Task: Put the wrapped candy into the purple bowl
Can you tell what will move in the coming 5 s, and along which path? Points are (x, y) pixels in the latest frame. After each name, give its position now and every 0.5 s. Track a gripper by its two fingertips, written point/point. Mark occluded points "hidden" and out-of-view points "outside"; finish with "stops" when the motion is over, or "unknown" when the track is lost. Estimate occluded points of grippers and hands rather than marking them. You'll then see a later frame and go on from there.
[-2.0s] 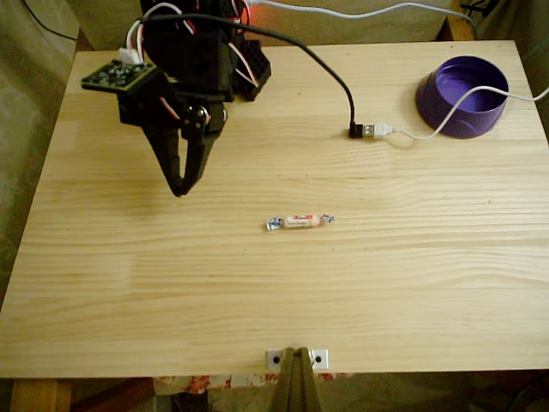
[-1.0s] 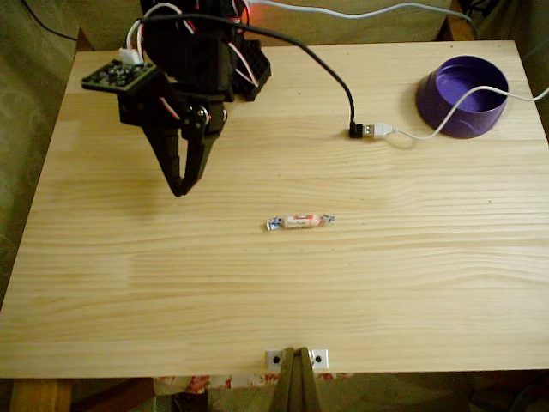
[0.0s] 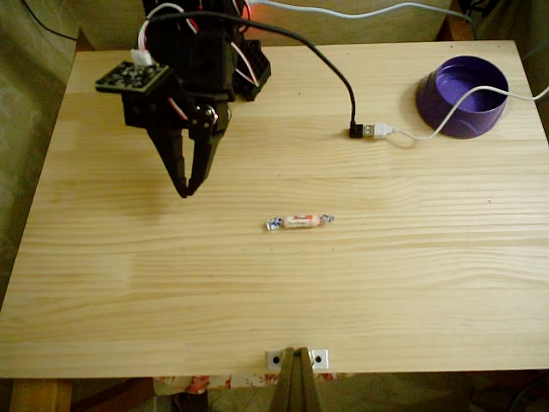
gripper: (187, 198)/(187, 198) (185, 198)/(185, 198) (182, 185)/(182, 185) (211, 189)/(211, 189) (260, 201)/(260, 200) (292, 212)/(298, 197) (295, 217)/(298, 199) (299, 230)/(301, 210) (296, 235)/(298, 214) (292, 232)/(295, 212) (291, 232)/(292, 223)

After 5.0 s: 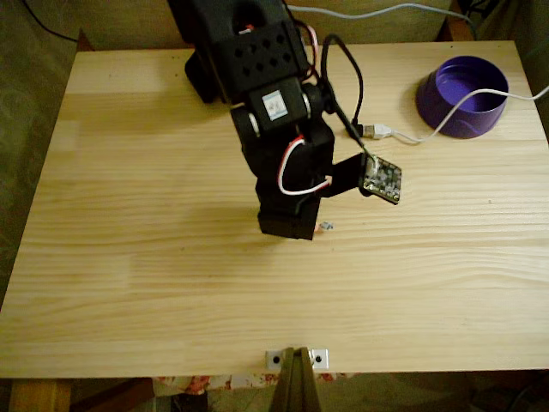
wrapped candy: (299, 227) (325, 223) (427, 126) (513, 14) (507, 25) (493, 54) (479, 80) (475, 99) (473, 106) stops
gripper: (291, 232)/(292, 223) (291, 242)/(298, 233) (383, 184)/(395, 174) (517, 12)/outside (510, 49)/(509, 39) (483, 70)/(482, 62) (472, 90)/(471, 81) (477, 84)/(475, 74) (492, 72)/(488, 57) outside (189, 190)/(189, 190)

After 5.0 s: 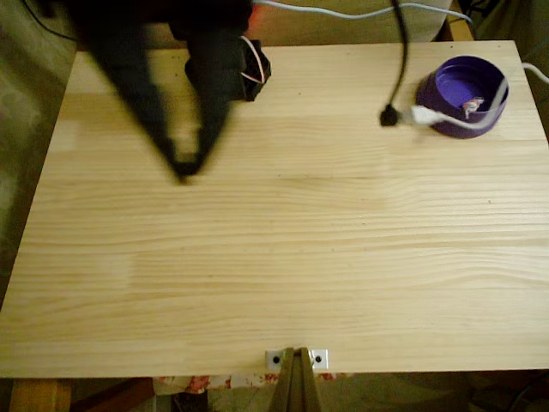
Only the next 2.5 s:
gripper: (189, 190)/(189, 190) (129, 177)/(129, 177) (166, 183)/(166, 183) (176, 183)/(176, 183) stops

